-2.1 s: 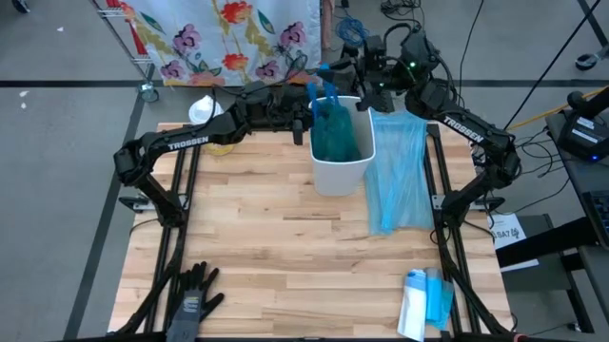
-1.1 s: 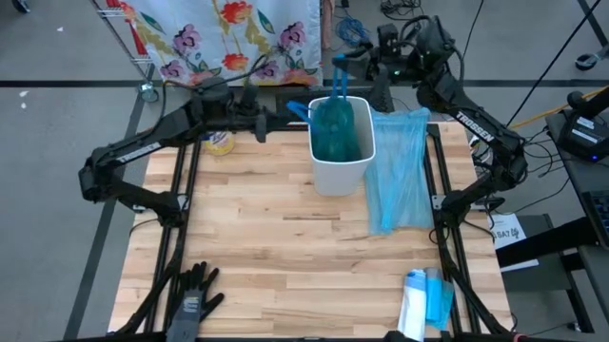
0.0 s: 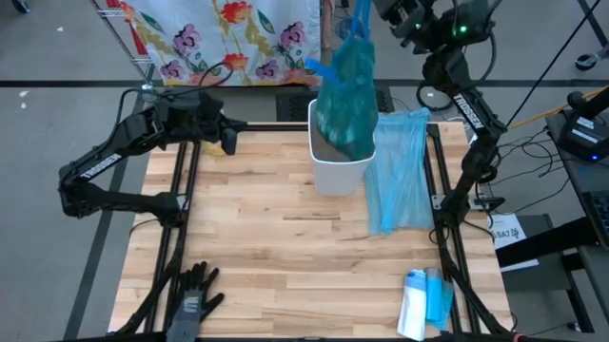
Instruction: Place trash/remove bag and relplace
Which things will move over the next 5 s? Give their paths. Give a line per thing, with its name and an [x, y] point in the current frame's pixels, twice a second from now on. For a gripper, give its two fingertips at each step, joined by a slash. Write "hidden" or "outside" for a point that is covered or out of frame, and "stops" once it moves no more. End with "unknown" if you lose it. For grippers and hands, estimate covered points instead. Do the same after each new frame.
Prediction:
filled teal trash bag: [346, 99] [383, 86] [439, 112] [415, 114] [411, 143] [402, 174] [400, 181] stops
robot's left gripper: [246, 124]/[246, 124] [241, 132]/[241, 132] [241, 132]/[241, 132] [241, 132]/[241, 132] [246, 129]/[246, 129] [249, 138]/[249, 138] [250, 143]/[250, 143] stops
robot's right gripper: outside outside outside [466, 29]/[466, 29] [454, 82]/[454, 82] [420, 142]/[420, 142] [400, 187]/[402, 186] [393, 170]/[401, 169] [404, 133]/[412, 130] [407, 146]/[416, 142] [405, 171]/[412, 169]

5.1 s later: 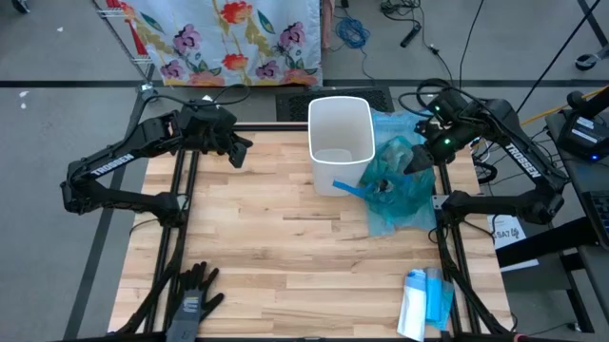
robot's left gripper: [251, 144]/[251, 144] [251, 144]/[251, 144] [251, 144]/[251, 144] [252, 145]/[252, 145] [252, 145]/[252, 145] [255, 145]/[255, 145] [261, 149]/[261, 149] [262, 153]/[262, 153] [265, 161]/[265, 161] stops
robot's right gripper: [404, 173]/[410, 172] [409, 164]/[418, 163] [417, 177]/[426, 177] [423, 170]/[432, 171] [419, 139]/[426, 139] [389, 130]/[393, 130] [392, 117]/[399, 117] [384, 123]/[399, 122] [381, 133]/[395, 130] [390, 141]/[390, 141] [406, 127]/[406, 127]

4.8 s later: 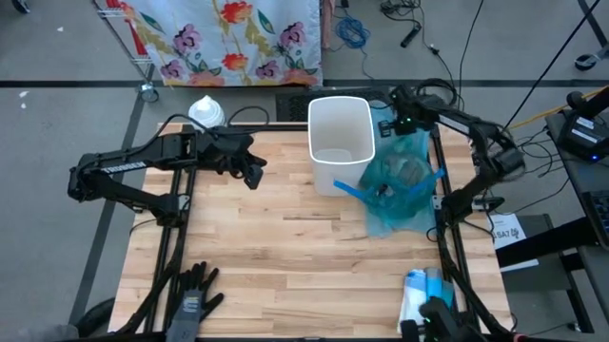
filled teal trash bag: [399, 179] [402, 192] [421, 199] stops
empty light blue trash bag: [398, 169] [396, 159] [393, 149] [390, 123] [404, 91] [391, 81] [350, 70] [320, 74] [318, 78] [324, 81] [329, 83]
robot's left gripper: [265, 162]/[265, 162] [265, 161]/[265, 161] [265, 159]/[265, 159] [265, 158]/[265, 158] [264, 156]/[264, 156] [264, 150]/[264, 150] [260, 155]/[260, 155] [259, 156]/[259, 156] [257, 158]/[257, 158] [259, 157]/[259, 157] [272, 138]/[272, 138]
robot's right gripper: [398, 133]/[398, 133] [410, 123]/[410, 123] [414, 113]/[414, 113] [413, 86]/[413, 86] [440, 42]/[440, 42] outside outside outside [359, 15]/[359, 15] outside [352, 28]/[352, 28]

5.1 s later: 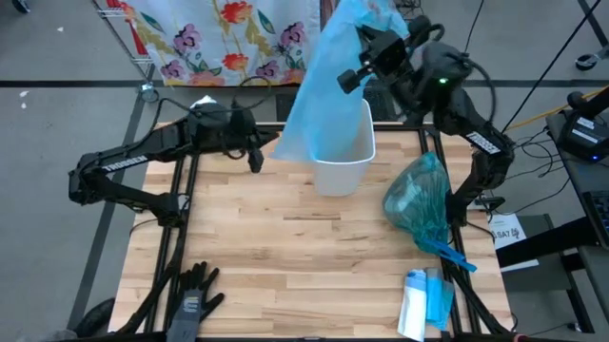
empty light blue trash bag: [330, 84] [343, 79] [355, 70] [365, 82] [361, 100] [346, 102] [348, 133] [346, 143] [344, 143] [346, 143] [343, 139]
robot's left gripper: [278, 135]/[278, 135] [310, 130]/[310, 130] [337, 101]/[337, 101] [350, 123]/[350, 123] [327, 133]/[328, 134] [304, 145]/[305, 146] [266, 145]/[267, 146] [274, 148]/[274, 149] [277, 149]/[278, 150] [277, 148]/[278, 149] [282, 145]/[283, 146]
robot's right gripper: [356, 27]/[356, 27] [359, 30]/[359, 30] [356, 41]/[356, 41] [347, 74]/[347, 74] [347, 91]/[347, 91] [321, 113]/[321, 113] [319, 153]/[319, 153] [309, 170]/[309, 170] [312, 164]/[315, 160] [324, 179]/[325, 171] [324, 168]/[326, 158]

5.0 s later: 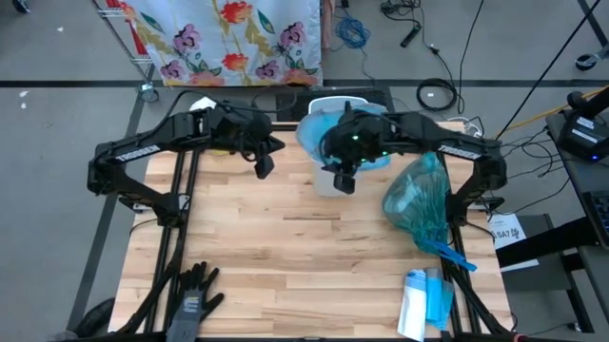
robot's left gripper: [282, 145]/[283, 146] [293, 134]/[294, 135] [307, 131]/[307, 132] [311, 133]/[311, 134] [301, 117]/[301, 117] [293, 123]/[293, 123] [292, 122]/[292, 122] [288, 121]/[288, 121] [283, 128]/[283, 128] [279, 144]/[279, 144] [277, 152]/[277, 152]
robot's right gripper: [324, 168]/[326, 158] [322, 173]/[323, 164] [320, 173]/[321, 163] [319, 172]/[320, 162] [327, 175]/[329, 166] [340, 162]/[343, 153] [355, 163]/[360, 154] [376, 139]/[381, 131] [353, 122]/[357, 112] [338, 115]/[341, 104] [344, 113]/[346, 104]

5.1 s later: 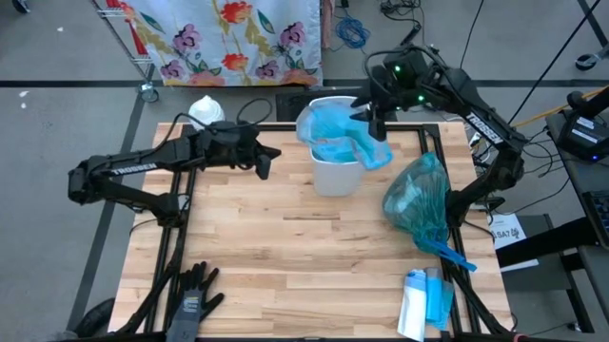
empty light blue trash bag: [343, 135] [343, 134] [344, 130] [346, 125] [347, 121] [346, 118] [347, 118] [348, 118] [346, 115] [341, 109] [334, 106]
robot's left gripper: [279, 152]/[279, 152] [290, 149]/[290, 149] [293, 151]/[293, 151] [292, 148]/[292, 148] [290, 120]/[290, 120] [295, 96]/[295, 96] [318, 117]/[318, 117] [291, 99]/[291, 99] [300, 86]/[300, 86] [316, 96]/[316, 96] [291, 86]/[291, 86]
robot's right gripper: [349, 117]/[350, 108] [346, 107]/[347, 97] [351, 106]/[353, 96] [362, 118]/[362, 118] [357, 78]/[357, 78] [343, 82]/[343, 82] [344, 72]/[344, 72] [354, 85]/[354, 85] [362, 82]/[362, 82] [335, 60]/[335, 60] [345, 52]/[345, 52]

